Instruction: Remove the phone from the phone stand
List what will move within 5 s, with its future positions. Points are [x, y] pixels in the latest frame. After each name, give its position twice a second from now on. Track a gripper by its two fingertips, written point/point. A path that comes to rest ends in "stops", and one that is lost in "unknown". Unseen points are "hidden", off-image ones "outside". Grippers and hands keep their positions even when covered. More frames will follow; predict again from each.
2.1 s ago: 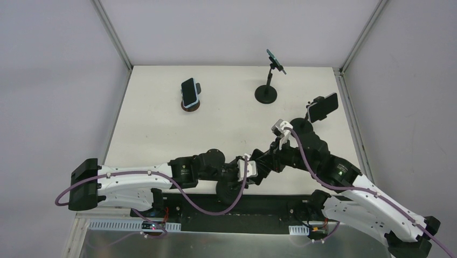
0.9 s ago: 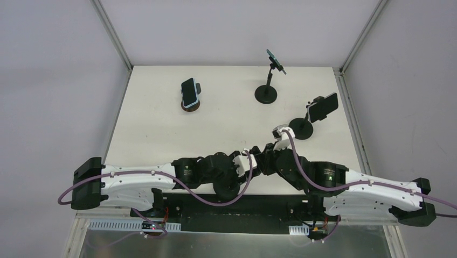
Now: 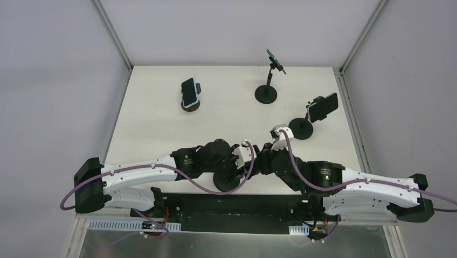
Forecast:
black phone: [254, 160] [255, 158] [256, 158] [258, 158] [266, 157] [272, 156] [267, 152] [265, 152] [262, 152] stops
black round-base stand with small clamp: [232, 172] [231, 170] [232, 172] [234, 172] [247, 172] [252, 171] [251, 169] [251, 169] [249, 168] [247, 169] [245, 170]
robot's left gripper: [239, 162]/[243, 173] [244, 158]/[247, 165] [246, 161]/[248, 167] [249, 161]/[250, 167] [256, 159]/[258, 165] [262, 160]/[264, 165] [256, 158]/[258, 164] [255, 159]/[257, 164] [254, 160]/[255, 165] [253, 160]/[255, 165] [252, 163]/[253, 169]
robot's right gripper: [253, 155]/[254, 155] [252, 153]/[253, 153] [252, 154]/[254, 154] [257, 156]/[258, 156] [266, 154]/[267, 154] [274, 152]/[275, 152] [274, 150]/[286, 148] [264, 153]/[279, 151] [260, 149]/[270, 149] [260, 149]/[261, 149] [259, 149]/[260, 149]

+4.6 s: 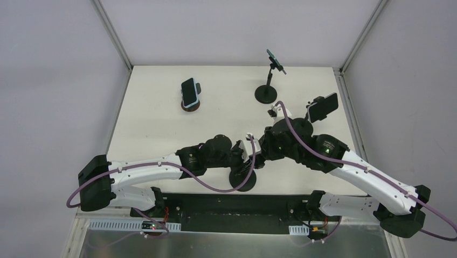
black round-base stand with small clamp: [246, 169] [245, 171] [240, 177] [239, 183] [239, 193] [232, 185] [217, 157] [206, 149] [204, 153] [204, 153] [207, 141]
robot's left gripper: [253, 160]/[254, 166] [251, 165]/[253, 171] [250, 173]/[251, 179] [249, 174]/[250, 181] [253, 201]/[252, 208] [238, 180]/[238, 187] [218, 143]/[221, 149] [204, 137]/[208, 141] [203, 140]/[207, 145] [203, 140]/[207, 145] [202, 136]/[206, 139]
robot's right gripper: [260, 149]/[261, 149] [258, 149]/[259, 149] [254, 153]/[255, 152] [251, 151]/[252, 151] [248, 137]/[249, 137] [259, 135]/[261, 135] [262, 143]/[263, 143] [263, 145]/[264, 145] [261, 148]/[266, 146] [256, 149]/[267, 147] [251, 144]/[267, 144]

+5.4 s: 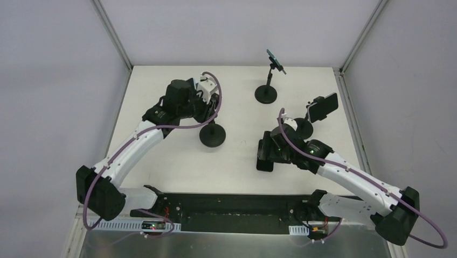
black round-base stand with small clamp: [213, 125] [221, 109] stops
robot's left gripper: [213, 110]/[217, 113] [223, 95]/[226, 98] [218, 88]/[231, 97] [204, 87]/[222, 96] [188, 120]/[207, 125] [178, 140]/[198, 144] [177, 142]/[197, 147] [181, 144]/[200, 149] stops
robot's right gripper: [259, 154]/[274, 156] [265, 162]/[280, 166] [266, 164]/[281, 167] [267, 164]/[283, 167] [264, 150]/[283, 154] [277, 124]/[297, 131] [313, 109]/[328, 126] [327, 104]/[339, 125] [328, 98]/[338, 118] [329, 88]/[338, 108] [322, 93]/[330, 112]

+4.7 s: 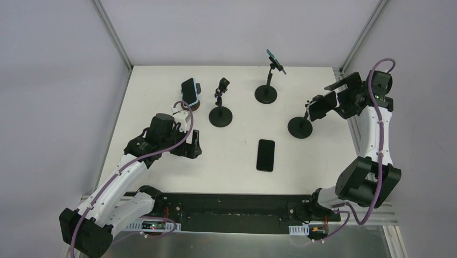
phone with pale edges: [322, 106] [321, 106] [320, 106] [313, 104] [282, 111] [248, 127] [236, 140] [235, 141] [235, 145] [236, 148] [236, 150]
black round-base stand with wide clamp: [305, 120] [305, 120] [304, 120] [301, 117] [272, 121] [236, 137] [225, 155] [224, 153] [225, 156] [225, 159] [224, 161]
robot's left gripper: [183, 146]/[201, 151] [183, 146]/[201, 151] [183, 146]/[201, 151] [182, 144]/[200, 149] [171, 136]/[191, 142] [179, 132]/[197, 144] [209, 143]/[216, 164] [222, 144]/[227, 164] [218, 140]/[224, 159] [219, 138]/[226, 158] [228, 142]/[231, 155]
robot's right gripper: [326, 88]/[335, 108] [321, 94]/[328, 112] [319, 93]/[324, 109] [318, 94]/[323, 109] [279, 83]/[288, 95] [231, 114]/[243, 123] [224, 127]/[235, 135] [222, 130]/[233, 137] [223, 131]/[234, 137] [223, 136]/[234, 142] [222, 140]/[232, 145]

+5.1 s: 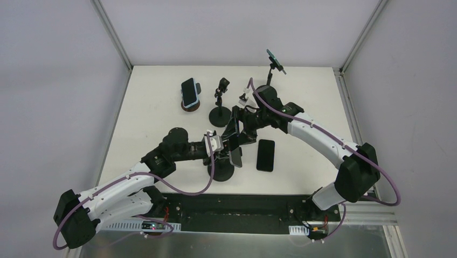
black round-base stand with wide clamp: [224, 162] [223, 161] [220, 162] [223, 165] [225, 167] [226, 171] [229, 175] [229, 174] [231, 173] stops
robot's left gripper: [229, 146]/[231, 154] [230, 149]/[231, 155] [232, 153]/[232, 159] [233, 155]/[233, 162] [233, 157]/[233, 163] [232, 151]/[233, 164] [233, 147]/[234, 164] [236, 151]/[236, 165] [238, 156]/[238, 161] stops
robot's right gripper: [221, 140]/[232, 145] [224, 141]/[234, 144] [226, 148]/[232, 141] [229, 158]/[230, 142] [230, 164]/[228, 144] stops

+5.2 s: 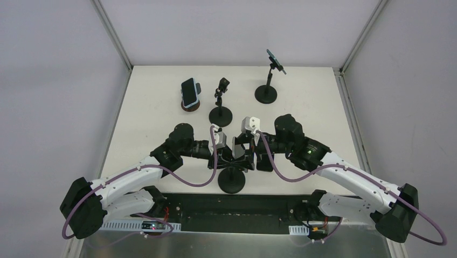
robot's right gripper: [230, 163]/[231, 144] [230, 166]/[230, 146] [230, 163]/[230, 145] [232, 153]/[231, 137] [234, 151]/[233, 134] [240, 155]/[237, 139] [243, 158]/[239, 142] [243, 160]/[240, 144] [240, 159]/[240, 138] [235, 158]/[239, 136] [235, 157]/[238, 140]

